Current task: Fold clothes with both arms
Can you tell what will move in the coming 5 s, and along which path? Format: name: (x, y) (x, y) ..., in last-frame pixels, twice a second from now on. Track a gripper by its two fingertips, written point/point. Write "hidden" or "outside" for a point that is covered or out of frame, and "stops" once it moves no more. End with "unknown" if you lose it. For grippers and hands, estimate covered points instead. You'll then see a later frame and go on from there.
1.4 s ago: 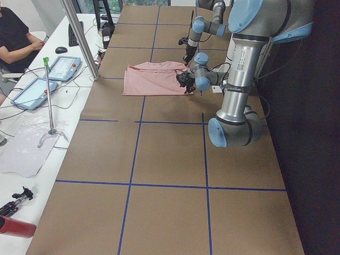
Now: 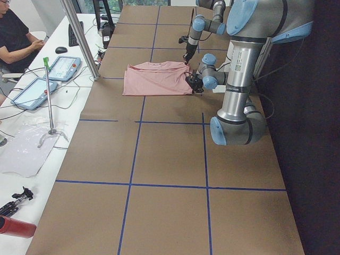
pink shirt: (157, 79) (162, 77) (166, 76) (162, 78) (158, 79) (155, 79) (152, 77) stops
robot's left gripper: (193, 93)/(193, 93) (195, 85)/(195, 85) (192, 70)/(192, 70) (165, 73)/(165, 73) (155, 79)/(154, 79) (136, 87)/(136, 87) (132, 92)/(131, 85) (131, 102)/(132, 94) (119, 130)/(125, 121) (119, 161)/(126, 150) (148, 186)/(155, 166)
robot's right gripper: (186, 65)/(186, 65) (187, 61)/(187, 61) (184, 49)/(184, 49) (161, 52)/(161, 51) (152, 56)/(152, 56) (140, 62)/(140, 61) (130, 55)/(135, 52) (131, 36)/(136, 32) (137, 12)/(138, 8) (153, 1)/outside (159, 2)/outside

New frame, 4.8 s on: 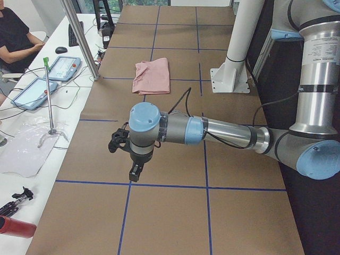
robot's left gripper: (137, 179)/(144, 164) (154, 188)/(160, 168) (154, 187)/(161, 168) (152, 175)/(157, 157) (156, 179)/(160, 160) (161, 184)/(163, 165) (160, 185)/(163, 166) (159, 183)/(162, 164) (158, 181)/(161, 162) (156, 179)/(159, 161) (155, 178)/(159, 159)
robot's right gripper: (158, 1)/outside (159, 3)/outside (160, 3)/outside (161, 6)/(160, 2) (162, 9)/(161, 5) stops

